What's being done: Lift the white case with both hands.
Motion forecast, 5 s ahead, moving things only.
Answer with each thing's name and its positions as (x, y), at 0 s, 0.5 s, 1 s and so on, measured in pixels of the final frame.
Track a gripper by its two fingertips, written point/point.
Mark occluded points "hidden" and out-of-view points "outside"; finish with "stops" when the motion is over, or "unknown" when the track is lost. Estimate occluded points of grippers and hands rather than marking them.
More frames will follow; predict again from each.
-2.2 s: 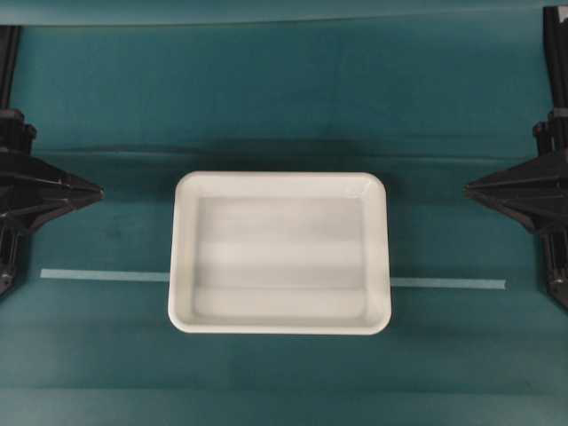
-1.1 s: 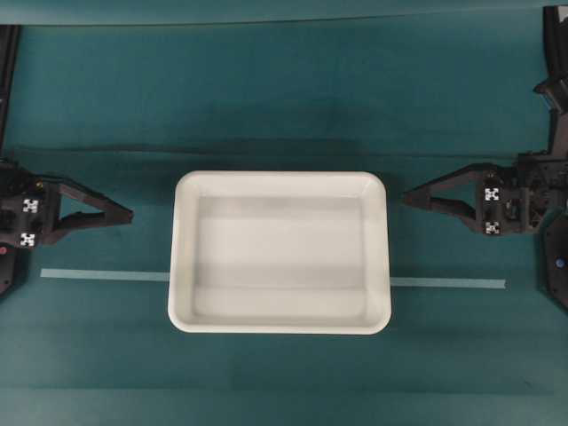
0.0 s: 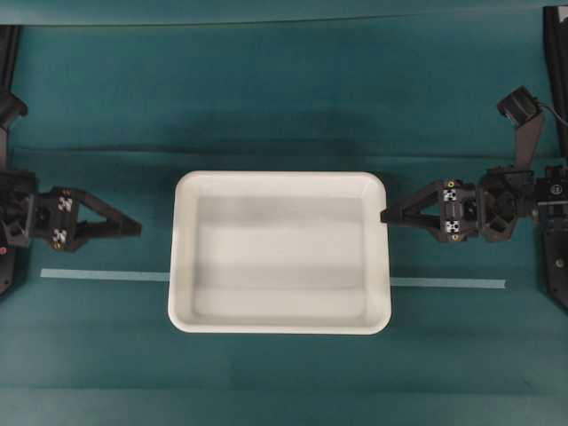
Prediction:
white plastic case: (280, 252) (280, 252) (280, 252) (280, 252) (280, 252) (280, 252) (280, 252) (275, 248) (279, 245) (290, 229) (293, 222)
robot's left gripper: (139, 224)/(150, 228) (145, 241)/(161, 246) (162, 240)/(179, 244) (179, 241)/(199, 246) (183, 242)/(201, 246) (186, 244)/(189, 245) (185, 243)/(188, 243) (184, 238)/(187, 238) (185, 231)/(188, 231) (180, 218)/(183, 217) (179, 212)/(180, 211)
robot's right gripper: (377, 215)/(397, 212) (397, 233)/(420, 233) (383, 241)/(404, 241) (366, 243)/(388, 244) (363, 243)/(384, 244) (375, 244)/(380, 245) (375, 245)/(379, 247) (371, 243)/(375, 245) (376, 243)/(381, 245) (402, 220)/(407, 223) (407, 213)/(411, 216)

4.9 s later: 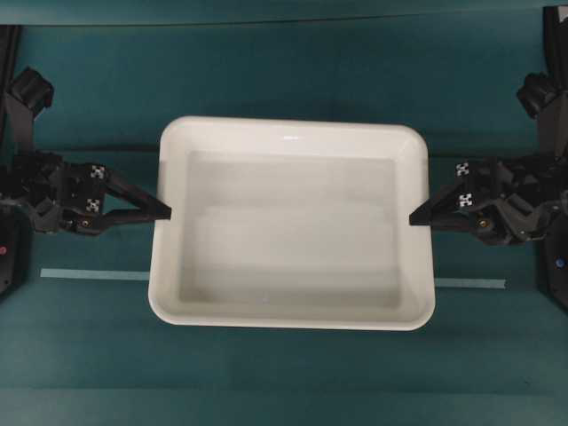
white plastic case: (292, 223) (295, 211) (299, 192) (305, 181) (304, 190) (296, 211) (286, 227) (286, 238) (288, 248) stops
robot's left gripper: (178, 214)/(180, 213) (171, 203)/(172, 201) (153, 182)/(153, 180) (145, 166)/(145, 163) (152, 169)/(152, 166) (171, 200)/(173, 199) (163, 218)/(166, 217) (168, 232)/(171, 231) (175, 245)/(178, 245) stops
robot's right gripper: (406, 214)/(410, 217) (421, 201)/(425, 204) (448, 171)/(450, 176) (463, 169)/(465, 174) (464, 170)/(466, 175) (420, 207)/(424, 209) (408, 228)/(413, 229) (397, 237)/(403, 237) (394, 244)/(400, 244) (393, 247)/(399, 248) (393, 249)/(399, 249)

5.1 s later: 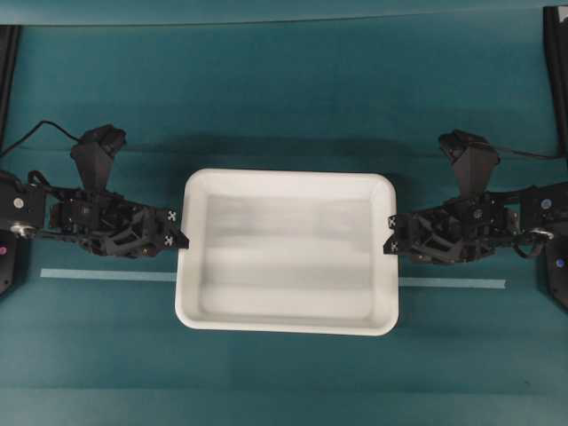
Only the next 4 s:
robot's left gripper: (177, 246)/(181, 245) (179, 245)/(186, 245) (158, 246)/(198, 245) (166, 223)/(194, 229) (140, 183)/(148, 215) (108, 149)/(101, 216) stops
robot's right gripper: (392, 248)/(398, 248) (382, 248)/(421, 249) (382, 246)/(421, 247) (385, 228)/(422, 217) (402, 209)/(421, 174) (443, 202)/(449, 140) (455, 198)/(458, 134) stops

